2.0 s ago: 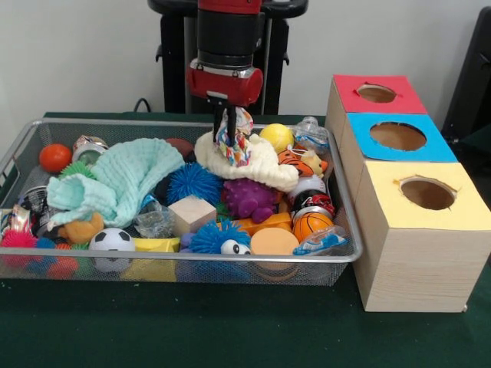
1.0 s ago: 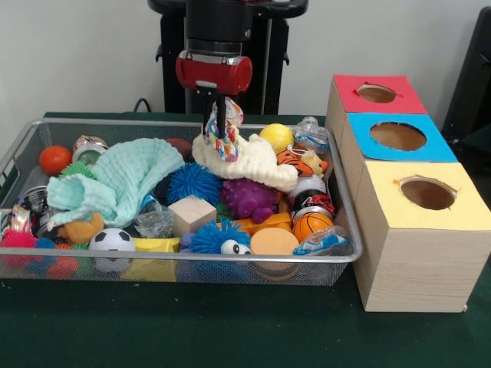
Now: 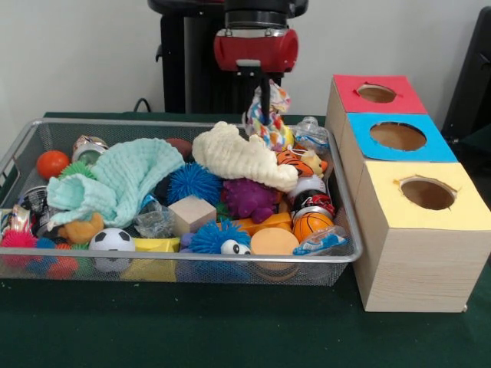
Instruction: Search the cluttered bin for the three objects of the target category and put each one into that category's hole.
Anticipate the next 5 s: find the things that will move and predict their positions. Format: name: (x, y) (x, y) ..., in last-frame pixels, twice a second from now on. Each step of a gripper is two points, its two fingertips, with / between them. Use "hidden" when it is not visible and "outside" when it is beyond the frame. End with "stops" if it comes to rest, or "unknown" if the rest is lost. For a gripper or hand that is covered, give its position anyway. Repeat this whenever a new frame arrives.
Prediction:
multicolored patterned cloth: (268, 117) (331, 127) (342, 143) (345, 146) (365, 143) (393, 148) (409, 159) (415, 169) (435, 176) (440, 181) (436, 187)
gripper: (249, 123)/(249, 123) (313, 134)/(313, 134) (328, 149)/(328, 149) (324, 152)/(324, 152) (342, 150)/(342, 150) (374, 157)/(374, 157) (389, 167)/(389, 167) (395, 176)/(395, 176) (419, 188)/(419, 188) (429, 197)/(429, 197) (423, 206)/(423, 206)

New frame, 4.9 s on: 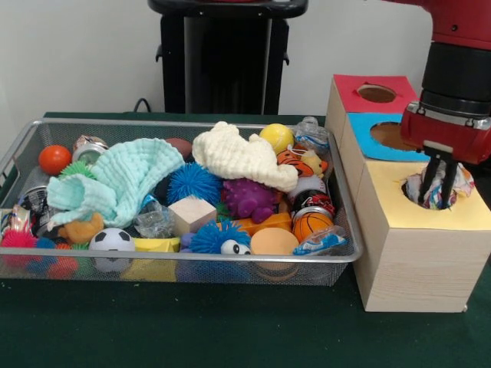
multicolored patterned cloth: (437, 186) (432, 188) (431, 188) (432, 189) (433, 182) (436, 169) (432, 181) stops
gripper: (426, 203)/(426, 203) (427, 215)/(402, 206) (427, 215)/(401, 205) (410, 210)/(410, 210) (410, 198)/(410, 198) (442, 179)/(410, 169) (446, 173)/(412, 163) (445, 171)/(414, 162) (428, 166)/(428, 166) (421, 164)/(421, 164) (415, 165)/(415, 165)

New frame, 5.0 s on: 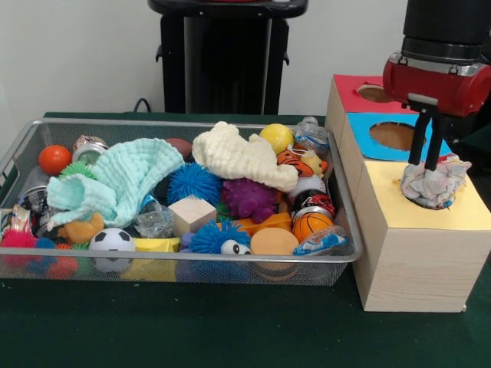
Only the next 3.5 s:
multicolored patterned cloth: (434, 182) (434, 182) (440, 185) (438, 188) (440, 191) (440, 189) hidden hidden
gripper: (415, 165)/(415, 165) (416, 180)/(416, 180) (424, 193)/(424, 193) (420, 203)/(420, 203) (412, 209)/(412, 209) (406, 197)/(406, 197) (395, 164)/(395, 164) (383, 150)/(383, 150)

